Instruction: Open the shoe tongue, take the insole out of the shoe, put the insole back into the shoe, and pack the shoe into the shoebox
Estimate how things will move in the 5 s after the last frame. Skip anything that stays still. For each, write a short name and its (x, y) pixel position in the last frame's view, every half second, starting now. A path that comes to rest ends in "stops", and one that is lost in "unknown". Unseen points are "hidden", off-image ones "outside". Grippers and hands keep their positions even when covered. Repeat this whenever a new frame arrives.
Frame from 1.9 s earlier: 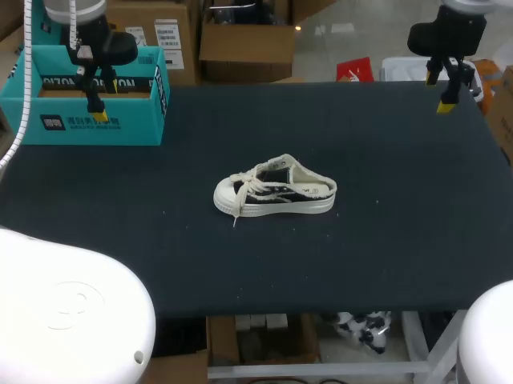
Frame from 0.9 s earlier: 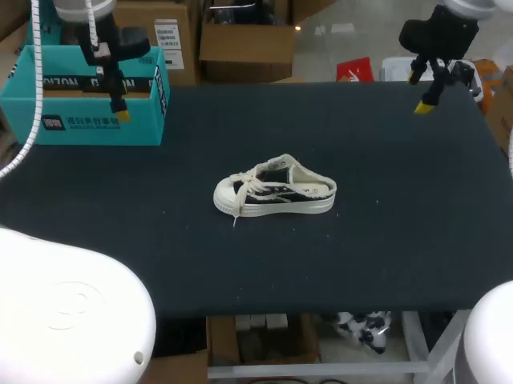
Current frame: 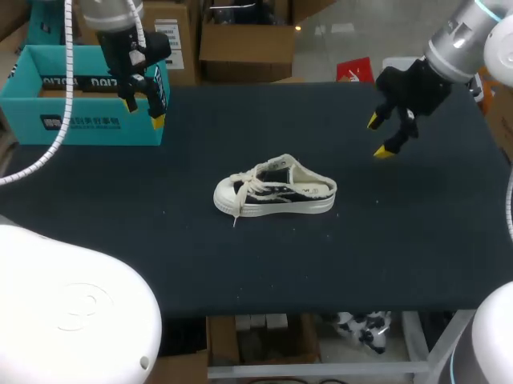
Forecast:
robot's left gripper: (145, 111) (181, 125) (211, 139) (229, 144) (235, 144) (239, 144) (253, 146) (274, 157) (282, 164) (283, 168) (276, 160)
robot's right gripper: (378, 137) (359, 156) (345, 180) (333, 187) (325, 190) (319, 193) stops

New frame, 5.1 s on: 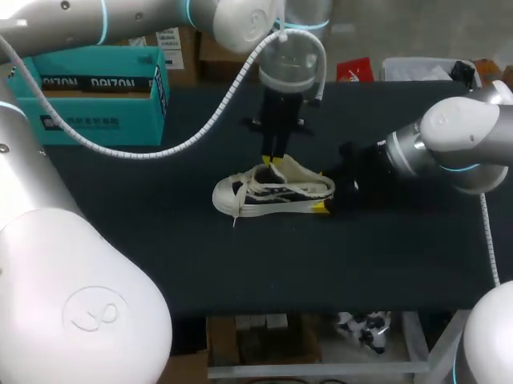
robot's left gripper: (269, 159) (233, 161) (228, 160) (237, 130) (256, 124) (270, 142) (278, 163) (278, 183) (279, 195) (280, 199) (280, 200)

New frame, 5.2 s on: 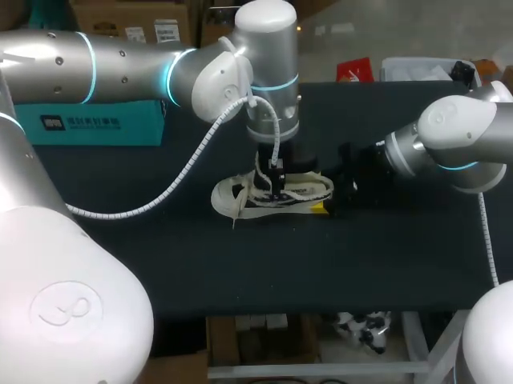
blue and white insole: (274, 193) (274, 192) (274, 190) (274, 190) (277, 186) (280, 183) (282, 181) (285, 178) stops
robot's left gripper: (280, 199) (280, 192) (281, 184) (282, 181) (285, 173) (288, 167) (292, 164) (292, 169) (296, 173) (306, 169) (309, 166)

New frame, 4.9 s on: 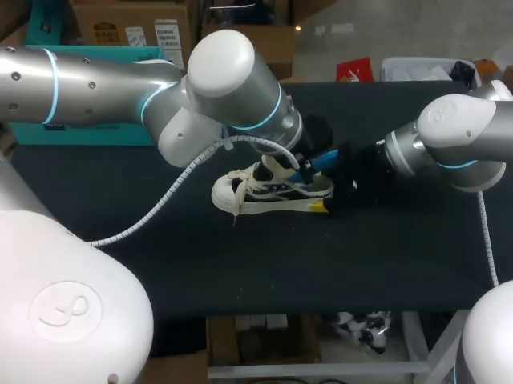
black and white canvas shoe: (272, 187) (272, 187) (272, 187) (273, 186) (273, 186) (273, 186) (273, 186) (273, 186) (273, 186) (278, 183) (292, 177)
blue and white insole: (286, 178) (292, 174) (307, 160) (305, 144) (292, 126) (246, 125) (192, 141) (172, 149) (175, 148) (196, 133) (224, 112)
robot's left gripper: (310, 166) (313, 160) (325, 141) (327, 124) (300, 97) (257, 96) (205, 110) (182, 120) (187, 117) (203, 103) (226, 78)
robot's right gripper: (317, 193) (318, 193) (325, 189) (347, 176) (345, 145) (322, 138) (304, 143) (293, 147) (290, 153) (293, 153) (310, 150)

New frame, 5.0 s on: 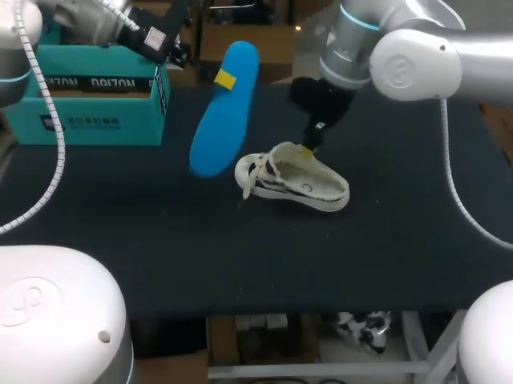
black and white canvas shoe: (292, 177) (304, 181) (306, 184) (308, 187) (309, 188) (309, 188) (307, 188) (303, 189) (300, 189) (291, 194) (290, 198)
blue and white insole: (224, 112) (245, 98) (242, 94) (239, 90) (240, 91) (242, 93) (243, 93) (242, 92) (241, 91) stops
robot's left gripper: (226, 78) (244, 64) (247, 61) (239, 57) (238, 57) (243, 59) (244, 61) (241, 56) (235, 57) stops
robot's right gripper: (310, 150) (320, 154) (320, 157) (322, 158) (328, 157) (330, 155) (332, 162) (322, 159) (319, 161) (309, 165) (309, 172)

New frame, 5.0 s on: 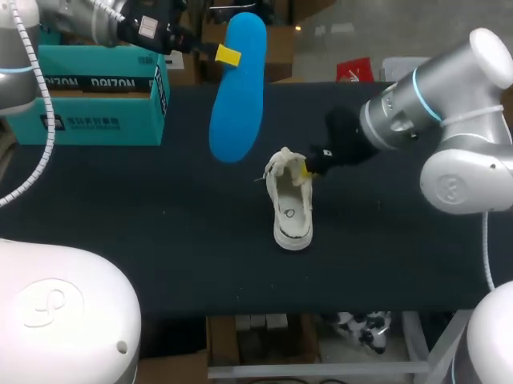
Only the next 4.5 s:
blue and white insole: (238, 90) (238, 90) (242, 94) (245, 98) (253, 108) (264, 125) (274, 143) (278, 155) (282, 164) (284, 168)
robot's left gripper: (232, 55) (232, 55) (232, 55) (234, 59) (242, 83) (255, 113) (259, 132) (268, 156) (267, 159) (269, 163)
robot's right gripper: (309, 172) (315, 170) (327, 163) (328, 165) (334, 166) (332, 162) (317, 180) (314, 189) (313, 185) (309, 183)

